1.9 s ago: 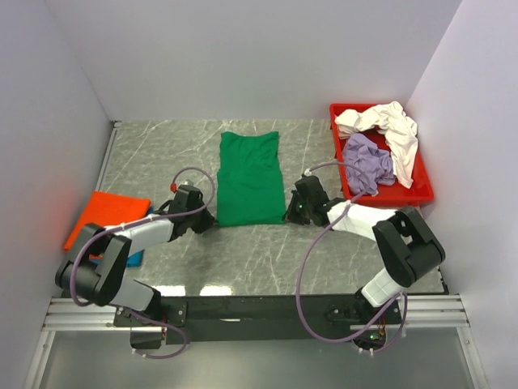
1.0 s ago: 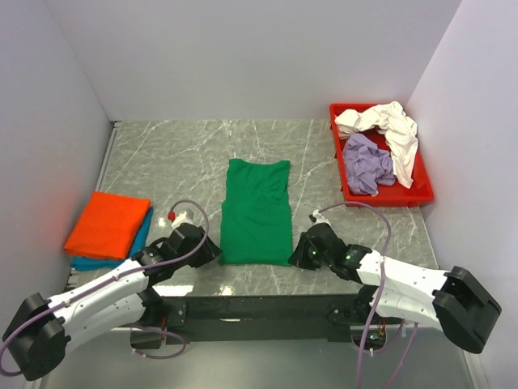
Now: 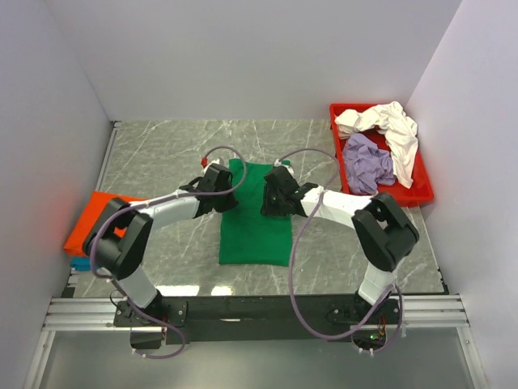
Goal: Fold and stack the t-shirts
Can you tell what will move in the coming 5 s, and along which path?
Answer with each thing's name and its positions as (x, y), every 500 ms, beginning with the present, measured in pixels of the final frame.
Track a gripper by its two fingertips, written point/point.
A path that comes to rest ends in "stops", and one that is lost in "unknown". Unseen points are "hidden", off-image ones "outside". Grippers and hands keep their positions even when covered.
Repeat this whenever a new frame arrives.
robot's left gripper: (238, 204)/(238, 204) (237, 206)/(237, 206) (232, 205)/(232, 205) (229, 205)/(231, 204) (212, 209)/(221, 205) (211, 247)/(224, 241) (217, 261)/(227, 256) (222, 262)/(226, 259) (224, 258)/(224, 258) (221, 254)/(221, 254) (218, 210)/(218, 210)
robot's right gripper: (262, 211)/(270, 212) (273, 209)/(280, 211) (284, 208)/(291, 210) (288, 210)/(294, 212) (294, 222)/(301, 224) (287, 262)/(295, 264) (288, 261)/(294, 264) (289, 261)/(293, 262) (292, 260)/(292, 260) (299, 262)/(299, 262) (298, 210)/(298, 210)

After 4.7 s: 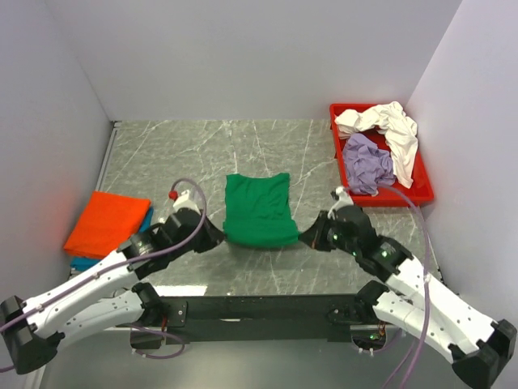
green t-shirt: (259, 211) (259, 201) (259, 190) (260, 188) (260, 188) (259, 188) (258, 187) (209, 184) (165, 181) (140, 181) (127, 180)
robot's left gripper: (224, 235)/(224, 235) (223, 188)/(223, 188) (230, 163)/(230, 163) (216, 165)/(230, 155) (222, 194)/(237, 185) (226, 189)/(238, 183) (233, 184)/(233, 184) (188, 186)/(188, 186) (133, 179)/(133, 179) (112, 175)/(112, 175) (104, 161)/(104, 161)
robot's right gripper: (300, 237)/(300, 237) (297, 191)/(297, 191) (294, 165)/(294, 165) (296, 162)/(307, 168) (289, 196)/(302, 199) (290, 195)/(302, 198) (291, 195)/(303, 198) (293, 192)/(304, 196) (288, 194)/(299, 197) stops

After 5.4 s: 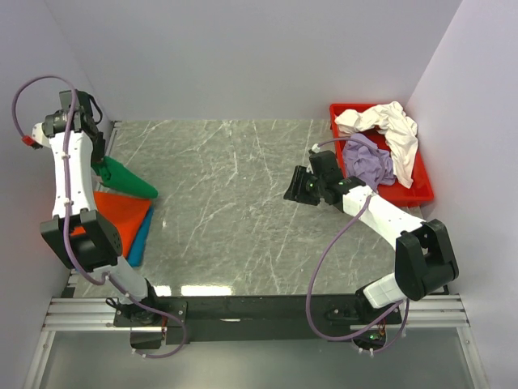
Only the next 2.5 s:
green t-shirt: (123, 177) (120, 198) (115, 215) (109, 222) stops
robot's left gripper: (99, 159)/(99, 159) (91, 173)/(91, 173) (87, 247)/(85, 216) (130, 209)/(142, 181) (213, 214)/(237, 201) (227, 216)/(253, 209)
robot's right gripper: (284, 197)/(296, 199) (282, 198)/(294, 200) (270, 207)/(283, 208) (271, 200)/(287, 201) (289, 206)/(307, 208) (305, 205)/(324, 208)

